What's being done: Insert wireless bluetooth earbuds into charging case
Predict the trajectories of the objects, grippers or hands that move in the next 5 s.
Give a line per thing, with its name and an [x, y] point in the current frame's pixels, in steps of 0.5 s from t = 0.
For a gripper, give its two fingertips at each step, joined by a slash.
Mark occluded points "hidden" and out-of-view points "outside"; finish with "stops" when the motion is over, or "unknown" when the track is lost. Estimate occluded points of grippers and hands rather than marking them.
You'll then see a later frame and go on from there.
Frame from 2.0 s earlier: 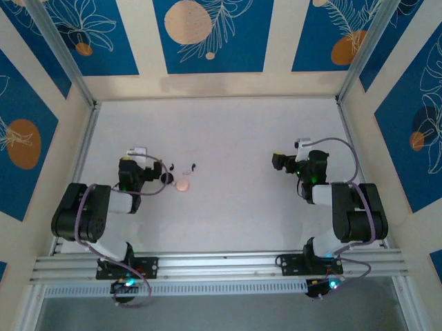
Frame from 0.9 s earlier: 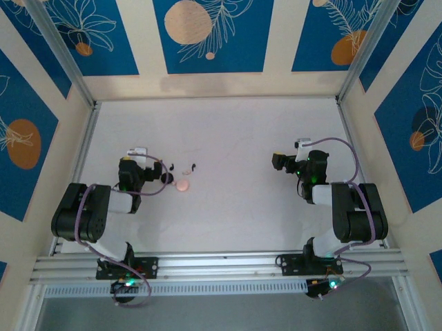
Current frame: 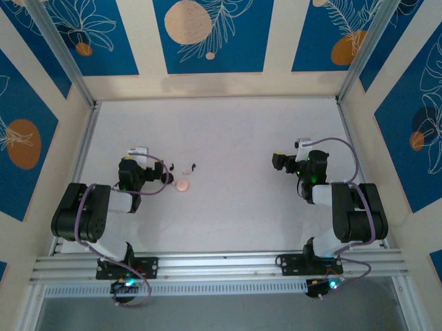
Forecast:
pink round charging case: [182, 185] [182, 185] [182, 185] [182, 185] [182, 185] [182, 185] [182, 185] [182, 185] [185, 185] [191, 180] hidden
robot's left gripper: [134, 157]/[157, 159] [131, 143]/[152, 144] [140, 154]/[156, 152] [163, 163]/[177, 169] [175, 172]/[187, 181] [177, 174]/[189, 183] [178, 178]/[189, 186] [181, 184]/[190, 192] [181, 184]/[189, 191] [194, 173]/[202, 177] [214, 166]/[222, 164]
robot's right gripper: [282, 151]/[304, 152] [288, 133]/[311, 135] [256, 146]/[280, 149] [254, 147]/[277, 151] [256, 151]/[277, 155] [256, 151]/[277, 155] [256, 153]/[277, 157] [256, 152]/[277, 156] [256, 152]/[277, 156] [261, 156]/[281, 159] [258, 167]/[274, 162]

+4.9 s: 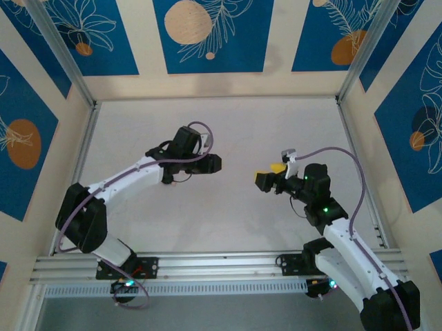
pink round charging case: hidden hidden [229, 158] [230, 157] [232, 158] [237, 160] [245, 170] [249, 176] [245, 174] [238, 175] [230, 177]
robot's left gripper: [212, 166]/[220, 165] [223, 163]/[230, 160] [229, 158]/[234, 153] [229, 157]/[234, 153] [229, 158]/[234, 153] [223, 158]/[232, 151] [206, 150]/[218, 147] [208, 155]/[217, 162] [204, 162]/[209, 178] [208, 172]/[209, 187] [215, 174]/[215, 189]
robot's right gripper: [260, 167]/[276, 163] [242, 174]/[252, 164] [234, 170]/[244, 161] [230, 159]/[239, 151] [233, 153]/[237, 150] [238, 156]/[241, 154] [253, 166]/[255, 163] [252, 171]/[254, 168] [248, 170]/[249, 167] [241, 173]/[242, 169] [232, 176]/[232, 172]

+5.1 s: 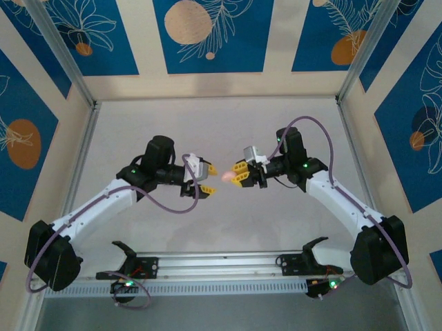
pink round charging case: [229, 177] [226, 177] [224, 177] [222, 179] [220, 182] [220, 181] [219, 182] [220, 181] [222, 179] stops
robot's left gripper: [217, 175]/[216, 190] [223, 172]/[222, 186] [224, 175]/[224, 184] [221, 179]/[221, 184] [215, 181]/[215, 185] [215, 181]/[215, 184] [215, 178]/[215, 187] [219, 175]/[220, 190] [222, 176]/[222, 186] stops
robot's right gripper: [231, 175]/[231, 171] [228, 174]/[228, 170] [227, 175]/[227, 171] [229, 177]/[229, 164] [226, 181]/[226, 167] [221, 182]/[221, 171] [221, 179]/[221, 174] [226, 178]/[226, 174] [225, 176]/[225, 172] [225, 177]/[225, 167] [228, 167]/[229, 154]

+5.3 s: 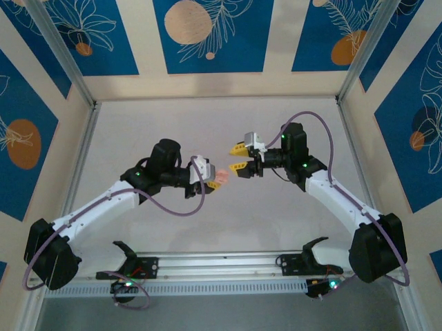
pink round charging case: [220, 177] [198, 158] [169, 146] [152, 145] [143, 149] stops
robot's left gripper: [219, 180]/[219, 184] [197, 162]/[199, 165] [167, 146]/[170, 147] [153, 149]/[156, 149] [145, 152]/[148, 152] [144, 153]/[147, 153] stops
robot's right gripper: [230, 161]/[232, 149] [227, 147]/[234, 139] [207, 149]/[219, 147] [192, 156]/[205, 154] [179, 162]/[191, 161] [181, 165]/[192, 165] [186, 169]/[195, 169] [190, 168]/[197, 168] [191, 168]/[196, 168] [197, 171]/[200, 171] [220, 185]/[224, 184]

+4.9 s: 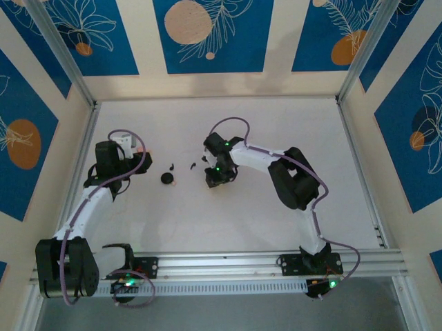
pink round charging case: [143, 152] [144, 151] [144, 150] [144, 150] [144, 150] [144, 150] [144, 150] [144, 150] [144, 150] [160, 154] [192, 163]
robot's left gripper: [146, 156]/[149, 155] [146, 155]/[149, 154] [147, 155]/[150, 154] [147, 155]/[150, 154] [147, 155]/[150, 154] [147, 155]/[150, 154] [147, 155]/[150, 155] [147, 155]/[150, 155] [147, 156]/[150, 155] [157, 158]/[160, 157] [195, 167]/[197, 169]
robot's right gripper: [215, 182]/[219, 181] [230, 187]/[235, 184] [232, 171]/[240, 170] [228, 186]/[236, 188] [225, 187]/[233, 189] [222, 178]/[230, 180] [225, 181]/[232, 182] [224, 185]/[230, 186] [225, 187]/[230, 187] [229, 184]/[233, 184] [237, 163]/[241, 163]

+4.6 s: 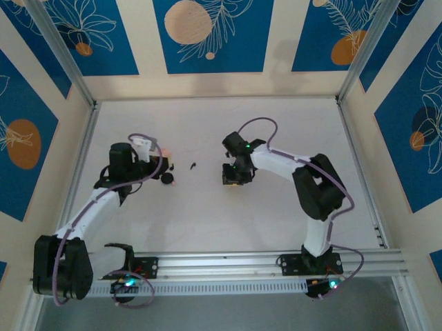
pink round charging case: [164, 154] [200, 165] [209, 164] [213, 163] [213, 162] [212, 161] [212, 160] [213, 158] stops
robot's left gripper: [166, 158]/[169, 159] [200, 168]/[202, 171] [214, 167]/[215, 170] [214, 165]/[216, 168] [213, 164]/[215, 167] [213, 163]/[215, 167] [213, 161]/[215, 164] [213, 162]/[215, 165] [214, 160]/[216, 163] stops
robot's right gripper: [231, 180]/[234, 180] [238, 158]/[242, 158] [234, 151]/[238, 151] [227, 153]/[231, 152] [222, 154]/[226, 153] [222, 153]/[225, 152] [223, 152]/[227, 152] [224, 147]/[227, 146] [222, 148]/[226, 147] stops

